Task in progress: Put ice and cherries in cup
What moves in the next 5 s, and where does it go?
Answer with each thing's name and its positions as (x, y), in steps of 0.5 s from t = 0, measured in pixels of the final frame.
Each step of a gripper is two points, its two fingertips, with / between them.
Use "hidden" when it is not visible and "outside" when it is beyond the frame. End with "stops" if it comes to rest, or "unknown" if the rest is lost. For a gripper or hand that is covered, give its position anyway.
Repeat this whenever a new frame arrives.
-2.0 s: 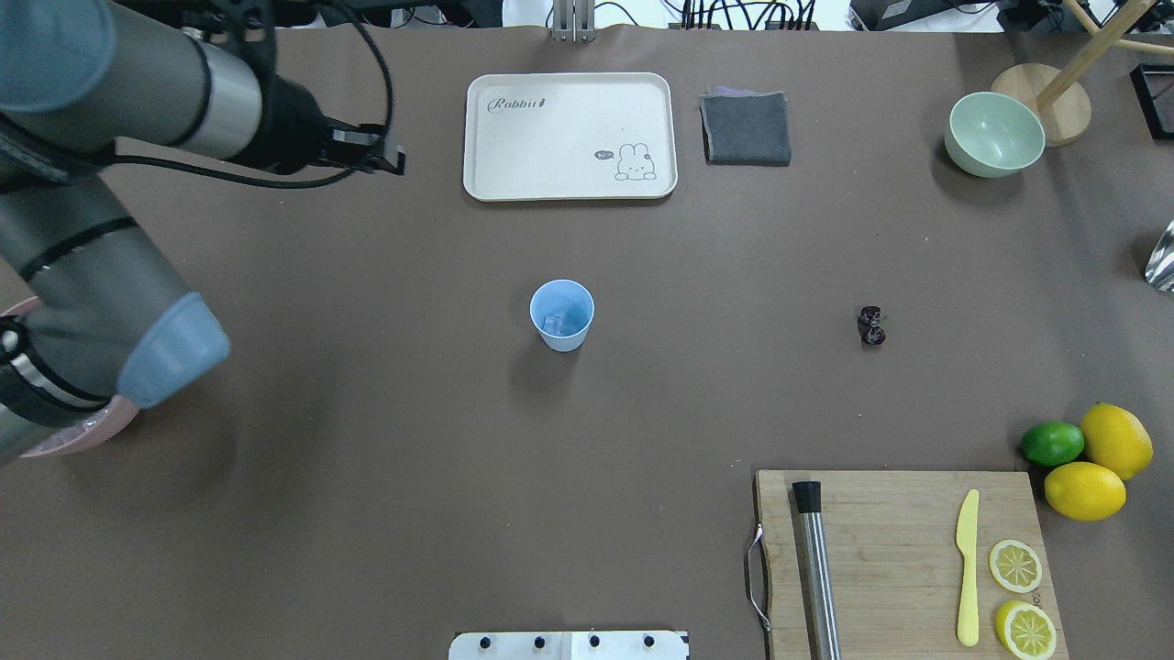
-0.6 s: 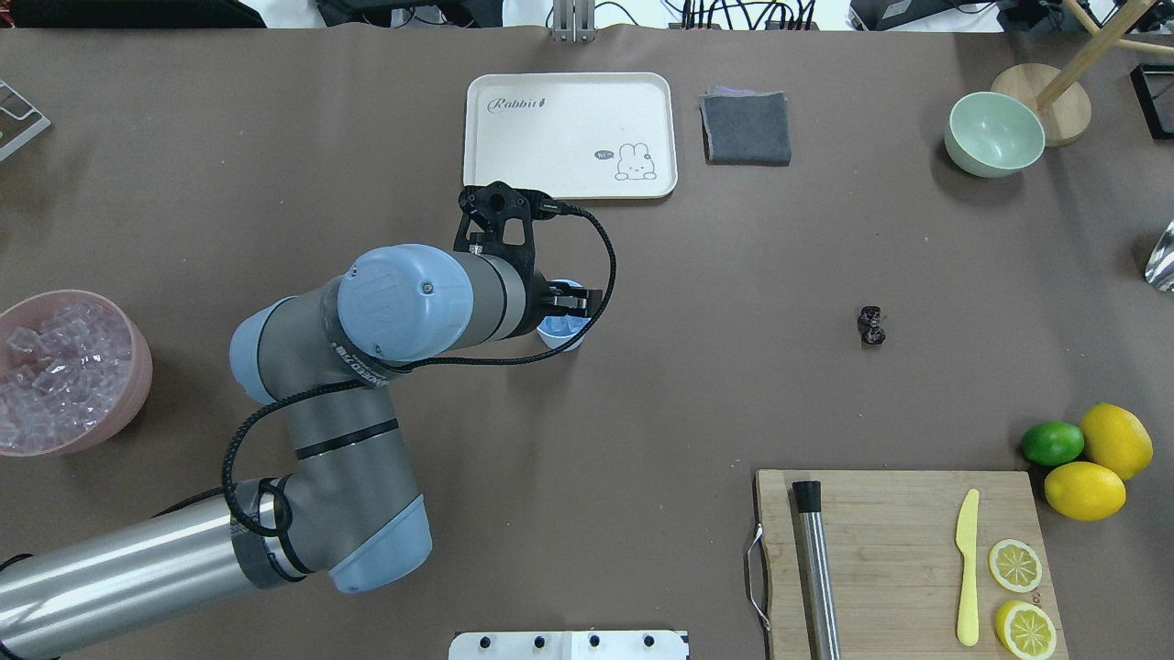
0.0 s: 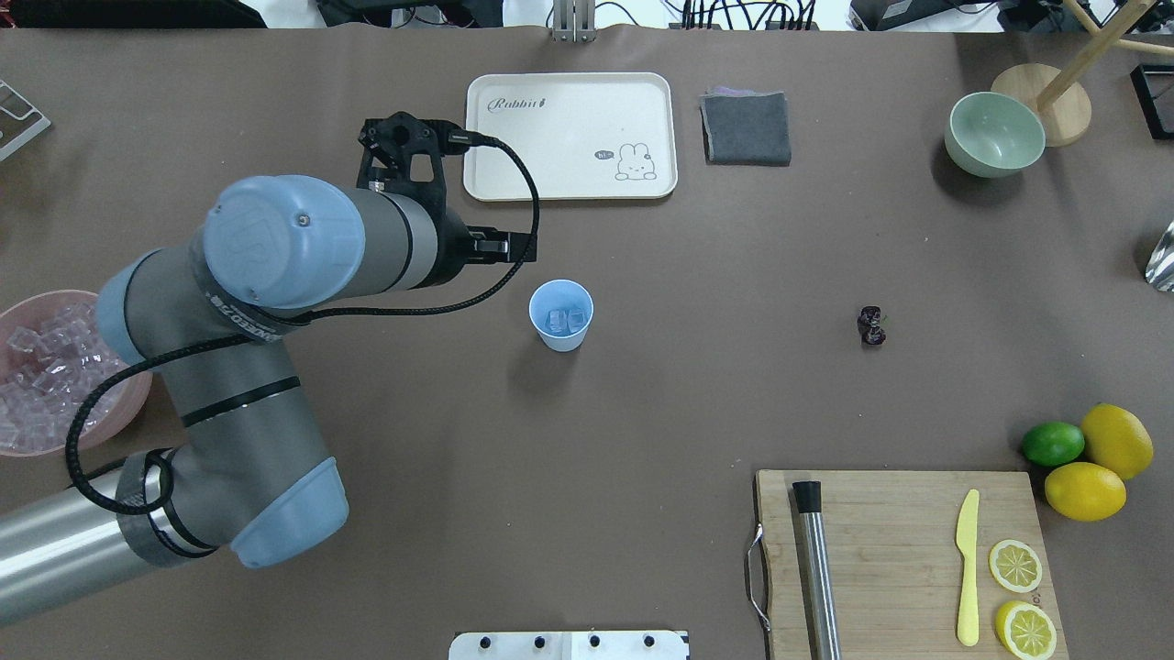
dark cherries: (871, 326) (871, 326) (871, 326) (871, 326) (871, 326) (871, 326) (871, 326) (871, 326) (875, 321) (866, 264) (728, 215)
robot's left gripper: (443, 238)/(518, 243) (297, 137)/(374, 132) (28, 73)/(113, 87) outside outside outside outside outside outside outside outside
robot's right gripper: outside (992, 172)/(1067, 179) (846, 235)/(915, 240) (841, 281)/(906, 283) (857, 298)/(922, 301) (851, 315)/(914, 316) (862, 328)/(902, 330) (865, 334)/(899, 335) (877, 325)/(878, 325) (865, 265)/(866, 265) (725, 213)/(726, 213)

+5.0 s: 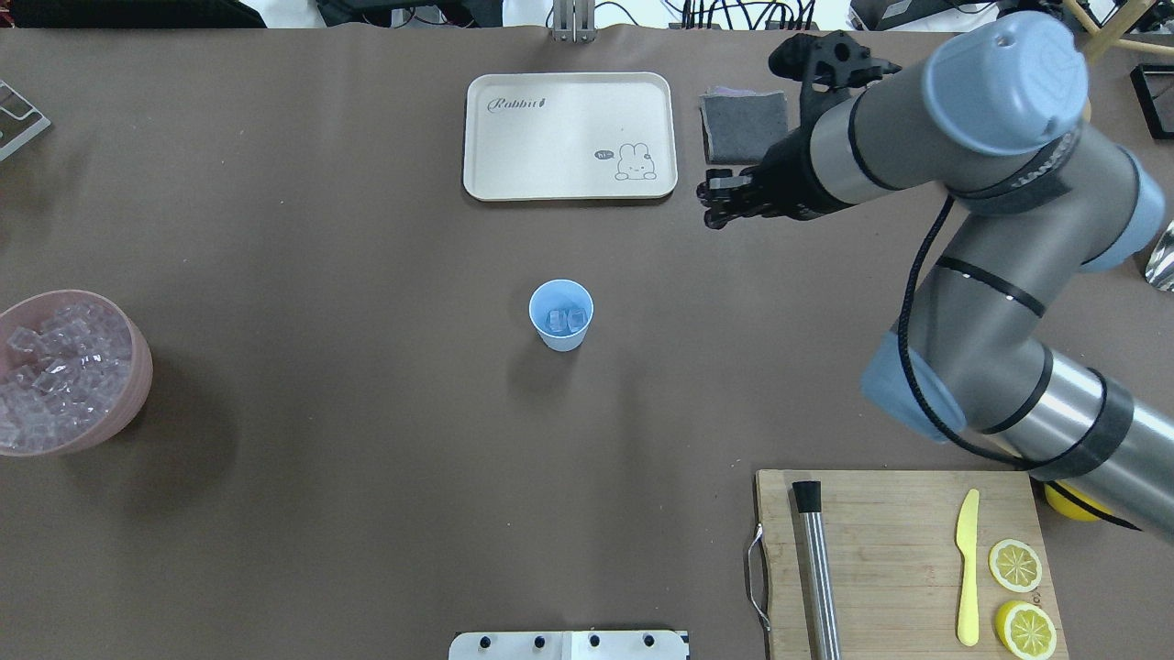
dark cherries: (715, 211) (596, 291) hidden hidden hidden hidden hidden (556, 321) stops
robot's right gripper: (709, 218)/(710, 218) (597, 304)/(598, 304) (558, 316)/(559, 315) (559, 304)/(560, 304) (548, 305)/(575, 303) (614, 261)/(694, 261) (1009, 166)/(1095, 156) outside outside outside outside

